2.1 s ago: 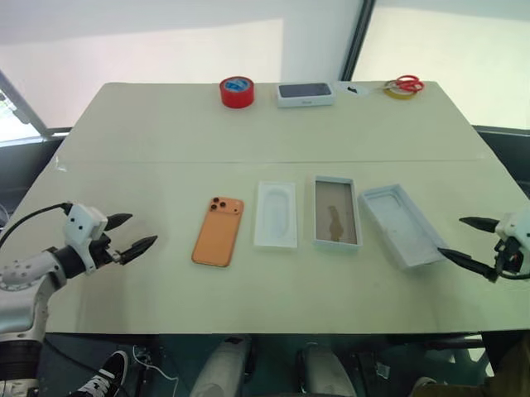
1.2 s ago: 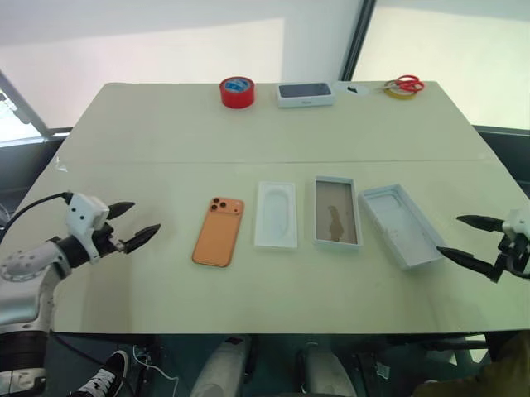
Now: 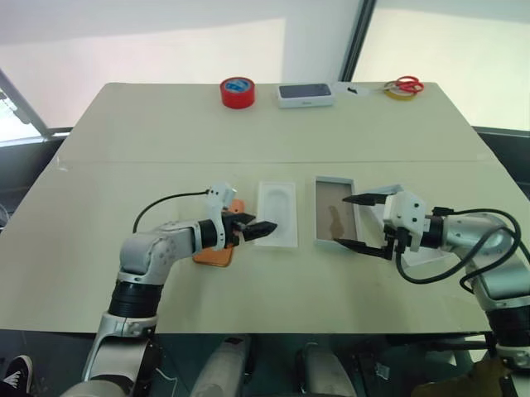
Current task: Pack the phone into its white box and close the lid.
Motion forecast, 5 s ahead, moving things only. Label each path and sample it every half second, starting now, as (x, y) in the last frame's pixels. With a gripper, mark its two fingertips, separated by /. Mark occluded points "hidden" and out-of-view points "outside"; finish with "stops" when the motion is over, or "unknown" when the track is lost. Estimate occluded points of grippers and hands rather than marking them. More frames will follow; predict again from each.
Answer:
white insert tray: (276, 215) (277, 215) (285, 216) (275, 206) (281, 193) (291, 187) (299, 195) (300, 205) (298, 209) (298, 210) (294, 210)
white box base: (337, 213) (337, 213) (337, 213) (340, 214) (317, 213) (301, 212) (301, 212) (300, 212) (298, 212) (298, 213) (294, 214)
left gripper: (256, 217)/(277, 225) (272, 222)/(285, 219) (270, 219)/(272, 218) (260, 208)/(263, 206) (265, 196)/(267, 195) (274, 193)/(276, 191) (283, 198)/(285, 196) (284, 199)/(288, 196) (258, 193)/(264, 193) (209, 189)/(217, 195) (186, 197)/(194, 202)
right gripper: (342, 199)/(333, 239) (343, 198)/(333, 238) (339, 210)/(335, 251) (333, 238)/(333, 251) (315, 228)/(312, 250) (323, 211)/(318, 243) (357, 197)/(349, 229) (355, 190)/(344, 222) (324, 191)/(317, 210) (293, 211)/(293, 212) (280, 216)/(280, 217)

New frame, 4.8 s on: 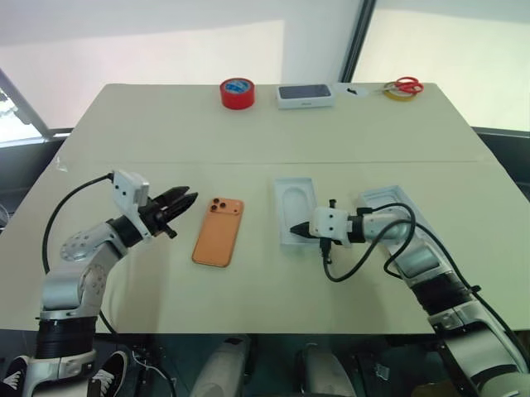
orange phone: (219, 232) (214, 233) (214, 233) (215, 232) (216, 230) (216, 226) (217, 221) (217, 217) (220, 213) (222, 210) (234, 193)
white insert tray: (296, 210) (291, 211) (291, 211) (293, 211) (294, 211) (294, 211) (294, 210) (291, 210) (291, 210) (290, 209) (275, 207)
white box base: (296, 214) (291, 214) (291, 214) (293, 214) (294, 214) (294, 214) (294, 214) (291, 213) (291, 213) (290, 213) (275, 210)
left gripper: (190, 187)/(198, 194) (181, 213)/(188, 216) (191, 232)/(200, 229) (199, 231)/(211, 227) (206, 230)/(221, 224) (215, 229)/(228, 223) (219, 226)/(227, 222) (222, 224)/(226, 221) (224, 221)/(228, 218) (226, 217)/(230, 214) (238, 200)/(242, 197)
right gripper: (290, 229)/(290, 231) (266, 195)/(266, 197) (236, 222)/(236, 225) (235, 224)/(235, 227) (235, 225)/(235, 228) (237, 221)/(236, 227) (242, 210)/(241, 223) (259, 202)/(257, 226) (274, 220)/(272, 234) (289, 237)/(288, 242) (273, 229)/(272, 245)

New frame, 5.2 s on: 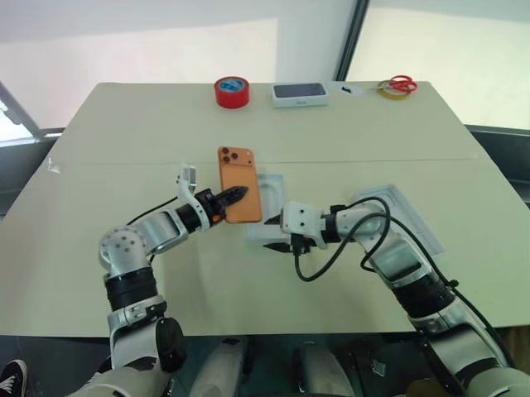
orange phone: (240, 184) (262, 193) (267, 200) (272, 204) (270, 205) (273, 206) (301, 211) (323, 215) stops
white box base: (267, 209) (270, 209) (270, 209) (270, 209) (270, 209) (273, 209) (302, 214) (324, 219) stops
white box lid with orange phone print: (399, 225) (403, 227) (403, 227) (403, 227) (403, 227) (403, 227) (408, 230) (411, 232) (407, 229) stops
left gripper: (244, 192)/(248, 189) (264, 200)/(268, 197) (266, 205)/(273, 201) (265, 207)/(277, 201) (239, 204)/(249, 200) (242, 208)/(246, 208) (277, 216)/(279, 217) (299, 220)/(300, 221) (283, 206)/(289, 211) (247, 192)/(259, 214) (228, 195)/(240, 231)
right gripper: (264, 222)/(263, 246) (306, 189)/(301, 214) (307, 187)/(301, 213) (307, 187)/(301, 212) (307, 193)/(304, 204) (304, 204)/(304, 206) (326, 217)/(326, 220) (348, 226)/(348, 228) (359, 213)/(357, 220) (372, 217)/(368, 222) (373, 239)/(365, 241)

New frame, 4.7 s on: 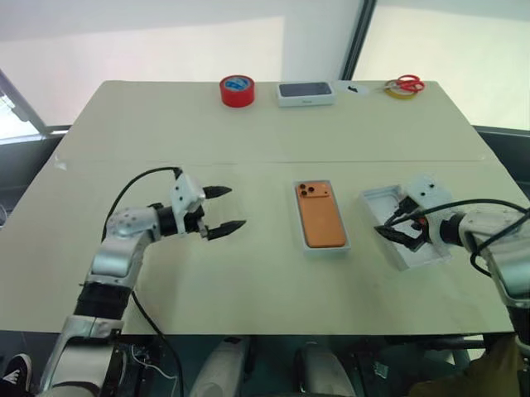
white box lid with orange phone print: (404, 227) (404, 227) (402, 227) (374, 166) (274, 170) (272, 205) (290, 205) (302, 213) (307, 218) (313, 216) (322, 212)
left gripper: (232, 189)/(246, 221) (225, 199)/(236, 238) (224, 199)/(237, 238) (230, 209)/(232, 211) (238, 196)/(240, 198) (258, 204)/(260, 206) (278, 208)/(280, 209) (291, 209)/(292, 211) (283, 223)/(284, 225) (287, 223)/(288, 225) (292, 208)/(294, 209)
right gripper: (378, 227)/(373, 228) (370, 246)/(359, 249) (378, 235)/(375, 237) (356, 176)/(354, 178) (266, 179)/(263, 178) (264, 205)/(261, 203) (285, 200)/(282, 199) (325, 193)/(316, 198) (340, 192)/(334, 197) (334, 198)/(332, 199) (342, 195)/(340, 197)

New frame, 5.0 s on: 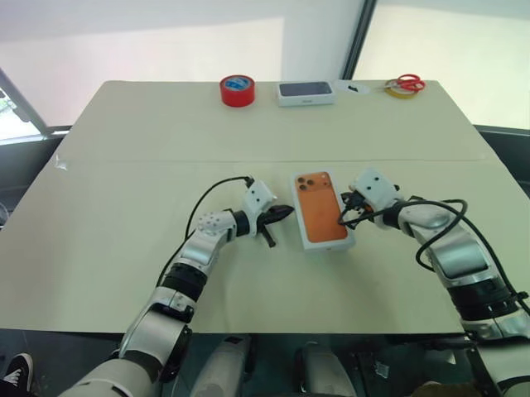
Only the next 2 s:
left gripper: (292, 208)/(294, 209) (294, 205)/(296, 207) (297, 196)/(298, 198) (292, 197)/(299, 208) (232, 192)/(249, 215)
right gripper: (342, 195)/(340, 197) (343, 199)/(341, 200) (331, 202)/(329, 203) (323, 206)/(317, 217) (354, 194)/(338, 219)

